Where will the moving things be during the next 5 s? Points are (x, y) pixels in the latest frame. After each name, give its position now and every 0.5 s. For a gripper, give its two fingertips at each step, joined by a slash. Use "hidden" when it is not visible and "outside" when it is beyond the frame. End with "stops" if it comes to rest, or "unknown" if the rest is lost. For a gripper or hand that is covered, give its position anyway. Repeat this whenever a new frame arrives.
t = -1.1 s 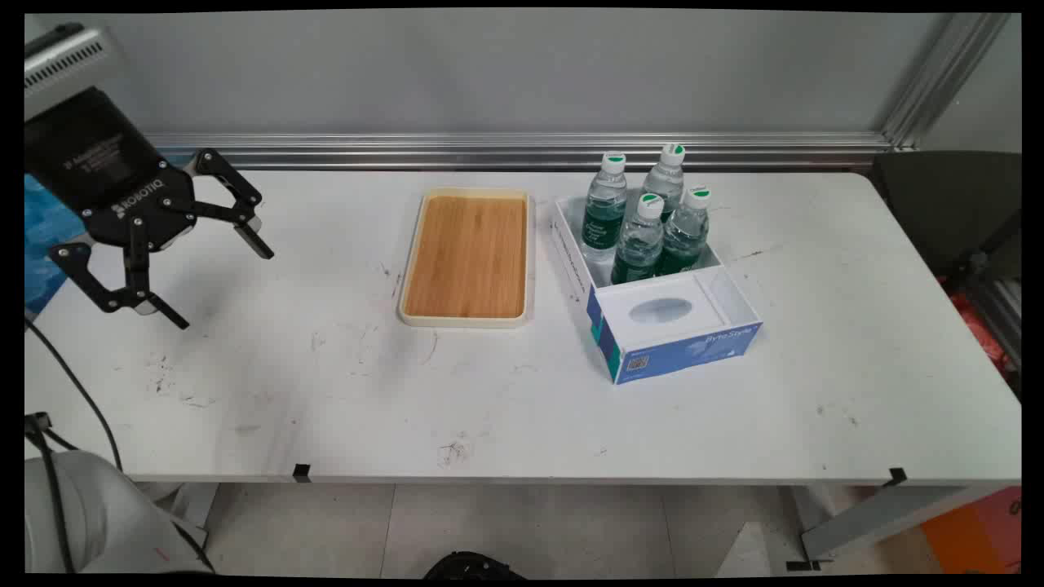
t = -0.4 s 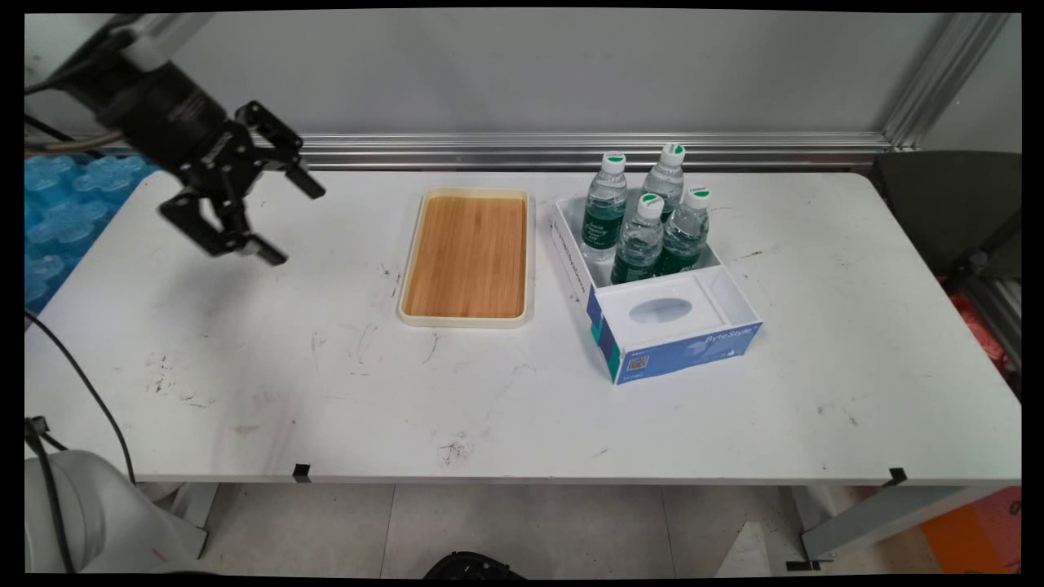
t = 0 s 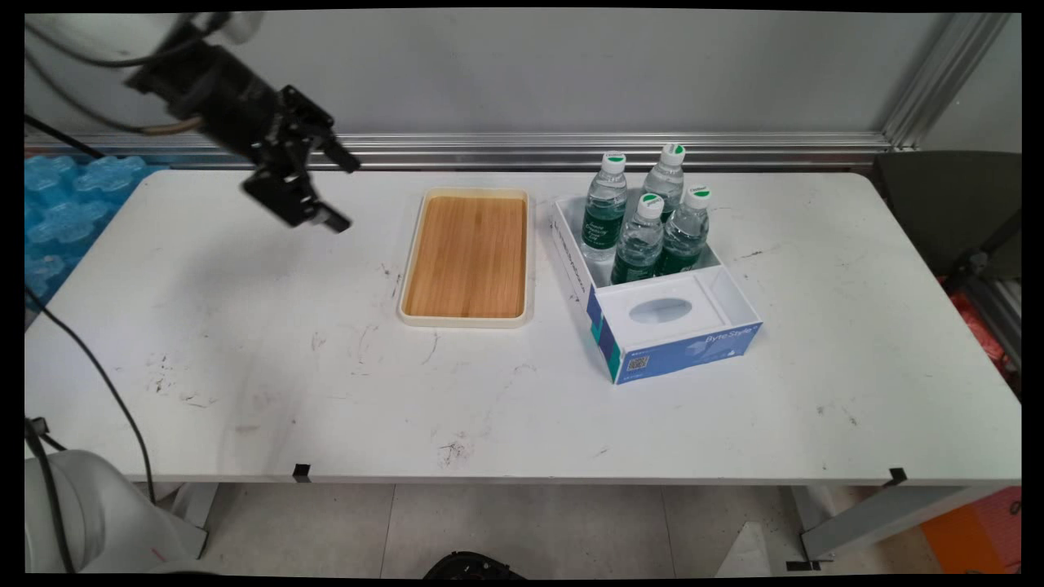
water bottle with green label: (604, 212) (604, 212) (604, 212) (604, 212) (604, 212) (604, 212) (602, 208) (601, 206) (599, 186) (569, 149) (529, 107)
black two-finger gripper: (346, 227)/(356, 168) (421, 200)/(409, 151) (484, 192)/(463, 149) (535, 197)/(511, 157) (568, 206)/(546, 170) (602, 215)/(582, 182) (619, 216)/(602, 188) (618, 215)/(607, 192) (617, 194)/(606, 173) (587, 157)/(575, 137) (545, 116)/(534, 97)

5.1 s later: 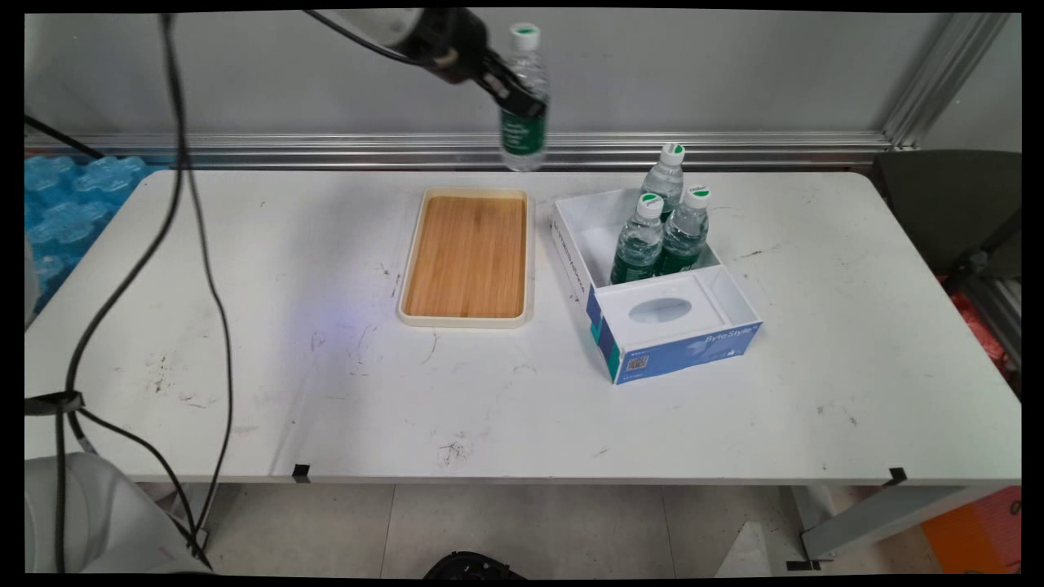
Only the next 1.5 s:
water bottle with green label: (524, 101) (453, 93) (464, 117) (480, 143)
black two-finger gripper: (540, 111)/(528, 91) (471, 102)/(461, 82) (479, 125)/(469, 106) (492, 150)/(482, 132)

